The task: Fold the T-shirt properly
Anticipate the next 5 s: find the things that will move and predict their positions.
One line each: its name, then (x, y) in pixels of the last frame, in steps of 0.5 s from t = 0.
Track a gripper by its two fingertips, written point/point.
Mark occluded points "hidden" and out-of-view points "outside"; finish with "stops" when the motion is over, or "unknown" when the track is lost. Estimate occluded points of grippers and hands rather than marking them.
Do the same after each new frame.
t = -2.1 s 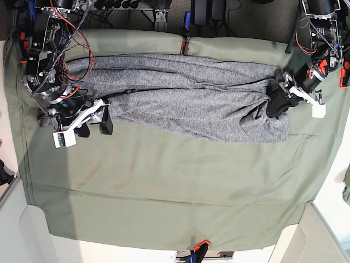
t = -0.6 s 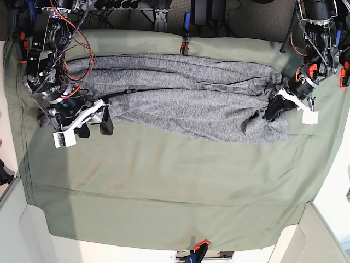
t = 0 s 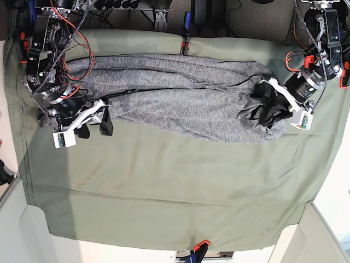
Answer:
grey T-shirt: (170, 96) (167, 96) (160, 95) (149, 94) (137, 93) (128, 91) (127, 91) (127, 91) (124, 90) stops
robot's left gripper: (258, 121)/(256, 120) (244, 118)/(242, 117) (185, 104)/(184, 102) (125, 92)/(124, 91) (103, 92)/(102, 90) (81, 90)/(76, 73) (105, 123)/(95, 104) (174, 92)/(173, 91) (180, 100)/(179, 99) (150, 90)/(150, 90) (133, 106)/(132, 106)
robot's right gripper: (105, 136)/(86, 138) (105, 136)/(86, 138) (105, 136)/(85, 138) (106, 133)/(86, 134) (106, 133)/(86, 135) (86, 136)/(67, 135) (83, 138)/(65, 137) (80, 137)/(62, 135) (81, 134)/(63, 133) stops

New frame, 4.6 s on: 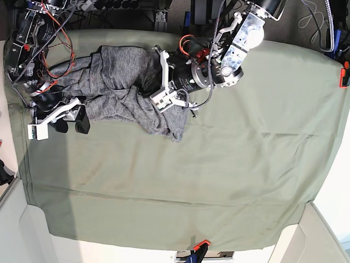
grey T-shirt: (120, 89) (124, 90) (126, 91) (126, 91) (126, 91) (126, 91) (126, 91) (151, 94) (164, 95) (161, 92) (161, 91)
robot's left gripper: (143, 92)/(143, 92) (126, 107)/(125, 106) (100, 87)/(100, 86) (83, 93)/(83, 93) (87, 111)/(87, 110) (133, 123)/(132, 123) (191, 119)/(190, 118) (215, 104)/(215, 104) (216, 104)/(216, 103) (232, 118)/(231, 118) (205, 92)/(204, 91)
robot's right gripper: (82, 134)/(64, 133) (82, 134)/(64, 133) (71, 133)/(54, 133) (33, 111)/(18, 108) (51, 102)/(36, 100) (50, 101)/(41, 100) (46, 112)/(45, 111) (128, 124)/(126, 124) (202, 107)/(199, 109) (232, 98)/(219, 110) (152, 162)/(148, 164)

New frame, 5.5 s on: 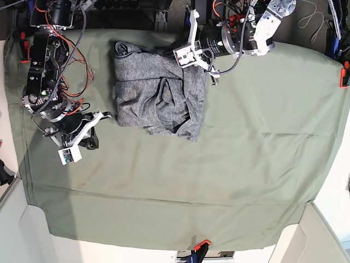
grey T-shirt: (161, 91) (161, 91) (160, 93) (175, 106) (191, 119) stops
robot's left gripper: (164, 51)/(163, 50) (191, 49)/(190, 48) (199, 79)/(199, 78) (220, 123)/(220, 122) (214, 154)/(214, 154) (257, 165)/(256, 164) (207, 120)/(207, 119) (212, 147)/(211, 147) (233, 147)/(232, 146) (263, 79)/(262, 78) outside
robot's right gripper: (95, 149)/(95, 149) (97, 150)/(97, 150) (98, 150)/(98, 150) (98, 150)/(98, 150) (100, 149)/(100, 149) (101, 149)/(101, 149) (101, 146)/(101, 146) (103, 138)/(102, 138) (102, 137)/(102, 137) (82, 97)/(82, 97) (75, 6)/(75, 6)

